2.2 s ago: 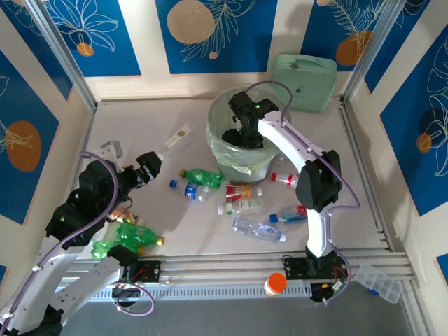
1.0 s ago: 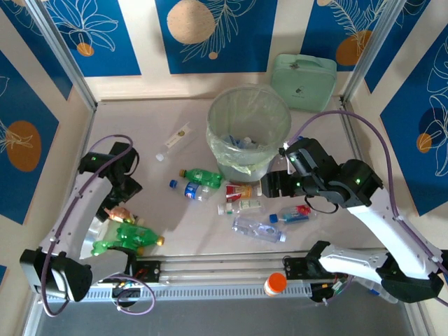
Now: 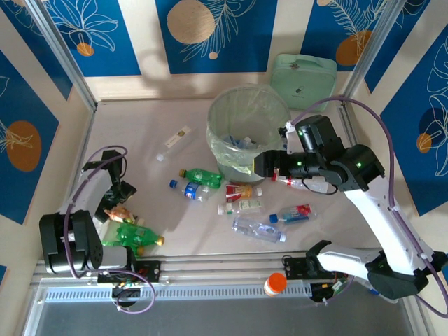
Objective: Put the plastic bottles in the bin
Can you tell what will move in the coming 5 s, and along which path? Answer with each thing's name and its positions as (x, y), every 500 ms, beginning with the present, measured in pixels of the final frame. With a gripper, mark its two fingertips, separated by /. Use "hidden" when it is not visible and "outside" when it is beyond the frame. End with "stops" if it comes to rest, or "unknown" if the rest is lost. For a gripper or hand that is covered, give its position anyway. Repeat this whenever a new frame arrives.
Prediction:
brown-labelled bottle with white cap: (120, 215) (124, 211) (134, 202) (148, 190) (162, 177) (185, 149) (206, 126) (221, 117) (234, 108) (249, 115) (250, 123)
robot's left gripper: (106, 218)/(125, 199) (109, 221)/(127, 205) (121, 206)/(131, 195) (130, 201)/(138, 191) (150, 176)/(155, 167) (182, 142)/(186, 137) (206, 112)/(205, 108) (217, 110)/(215, 106) (204, 116)/(209, 110) (148, 143)/(164, 132) (142, 154)/(160, 143)
robot's right gripper: (257, 166)/(279, 166) (259, 168)/(279, 169) (261, 168)/(279, 169) (260, 167)/(278, 168) (256, 161)/(274, 161) (233, 144)/(248, 143) (215, 125)/(227, 126) (209, 125)/(214, 127) (228, 114)/(233, 115) (247, 118)/(256, 118) (245, 134)/(254, 134)

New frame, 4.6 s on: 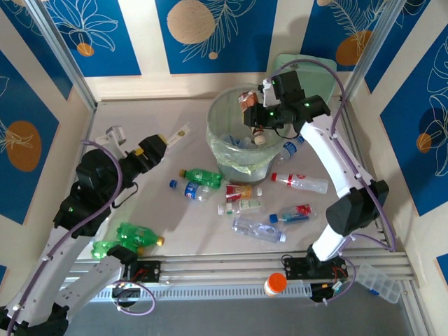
brown-labelled bottle with white cap: (252, 116) (249, 125) (248, 134) (259, 146) hidden (259, 146) (259, 146) (259, 146) (259, 146) (259, 146) hidden
green bottle with yellow cap: (139, 235) (139, 235) (139, 235) (139, 235) (139, 235) (139, 235) (139, 235) (149, 216) (162, 192) (174, 167) (199, 149)
robot's left gripper: (145, 148)/(162, 137) (141, 154)/(160, 143) (133, 163)/(154, 150) (117, 185)/(138, 165) (110, 217)/(131, 194) (99, 199)/(124, 176) (90, 203)/(114, 177) (89, 204)/(113, 178) (96, 199)/(122, 177) (134, 165)/(154, 151) (184, 130)/(193, 124)
robot's right gripper: (247, 120)/(256, 121) (245, 137)/(254, 137) (242, 144)/(256, 143) (236, 125)/(263, 122) (222, 165)/(243, 154) (182, 244)/(184, 220) (164, 251)/(166, 229) (158, 245)/(159, 234) (165, 234)/(166, 228) (190, 186)/(193, 181) (213, 169)/(216, 166)

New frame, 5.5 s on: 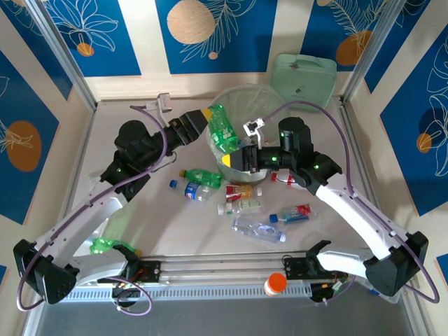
green bottle with yellow cap: (223, 132) (233, 119) (234, 112) (238, 104) (248, 113) (256, 126) (256, 140) (255, 145) (255, 146) stops
robot's left gripper: (202, 116)/(211, 113) (213, 116)/(224, 110) (234, 112)/(240, 108) (240, 105)/(246, 101) (242, 101)/(254, 96) (252, 127)/(265, 123) (249, 144)/(267, 139) (249, 141)/(271, 134) (235, 119)/(257, 110) (123, 182)/(143, 159) (92, 239)/(110, 217)
robot's right gripper: (223, 159)/(226, 158) (233, 147)/(236, 145) (233, 140)/(236, 139) (238, 141)/(247, 138) (292, 145)/(309, 145) (297, 166)/(315, 167) (295, 169)/(314, 169) (293, 167)/(313, 166) (293, 164)/(312, 162) (277, 162)/(295, 159) (260, 174)/(279, 167)

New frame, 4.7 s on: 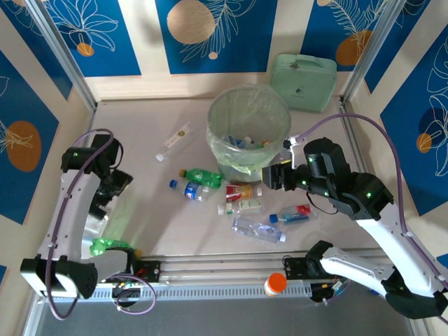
green bottle with yellow cap: (113, 249) (113, 249) (113, 249) (115, 248) (121, 239) (127, 230) (134, 213) (151, 173) (174, 134) (192, 121) (203, 115)
robot's left gripper: (103, 212)/(122, 188) (92, 248)/(110, 226) (94, 254)/(109, 233) (98, 258)/(112, 237) (108, 255)/(118, 236) (113, 248)/(120, 234) (122, 214)/(130, 200) (143, 163)/(150, 151) (170, 112)/(172, 106) (195, 94)/(194, 90) (205, 92)/(203, 89)
robot's right gripper: (265, 169)/(283, 164) (263, 174)/(281, 166) (266, 176)/(284, 169) (266, 178)/(284, 170) (264, 180)/(281, 171) (262, 177)/(278, 168) (261, 174)/(277, 166) (244, 164)/(259, 157) (206, 135)/(222, 129) (190, 126)/(204, 123) (193, 121)/(200, 121)

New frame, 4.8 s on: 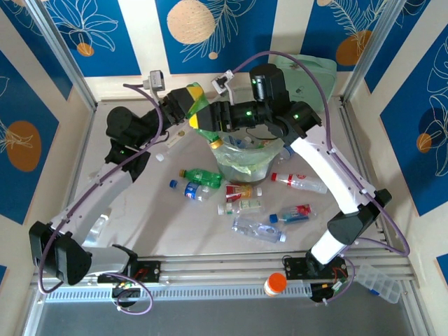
green bottle with yellow cap: (202, 116) (206, 114) (219, 119) (233, 123) (239, 129) (241, 136) stops
robot's left gripper: (203, 94)/(202, 90) (210, 95)/(208, 90) (164, 113)/(180, 106) (151, 139)/(173, 130) (139, 148)/(162, 137) (136, 153)/(160, 141) (137, 154)/(160, 142) (144, 158)/(166, 148) (162, 161)/(182, 152) (171, 166)/(191, 157) (168, 170)/(189, 160)
robot's right gripper: (190, 123)/(200, 123) (198, 120)/(203, 121) (229, 111)/(238, 112) (233, 125)/(244, 126) (229, 144)/(241, 145) (226, 147)/(244, 148) (230, 131)/(251, 132) (241, 128)/(258, 128) (274, 144)/(287, 145) (301, 179)/(315, 188) (302, 196)/(316, 215)

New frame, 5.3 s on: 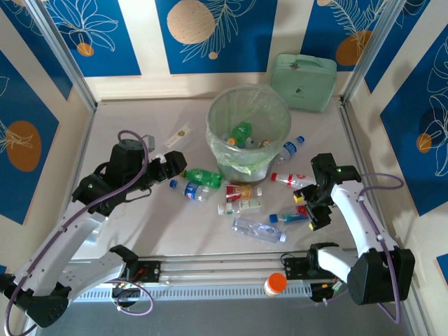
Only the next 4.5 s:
blue-capped bottle with red and blue label: (294, 214) (294, 214) (295, 214) (298, 209) (307, 183) (301, 139) (290, 101) (258, 90) (246, 125) (239, 131)
robot's left gripper: (163, 171)/(184, 161) (161, 175)/(182, 165) (159, 175)/(181, 166) (159, 174)/(181, 164) (163, 168)/(184, 159) (173, 155)/(191, 147) (175, 149)/(193, 143) (171, 150)/(191, 144) (166, 154)/(187, 147) (164, 156)/(185, 150)
robot's right gripper: (300, 204)/(312, 224) (294, 206)/(304, 225) (295, 211)/(300, 223) (299, 204)/(304, 215) (309, 177)/(314, 187) (309, 141)/(316, 147) (288, 90)/(296, 95) (256, 87)/(266, 89) (242, 126)/(253, 125) (233, 137)/(247, 137)

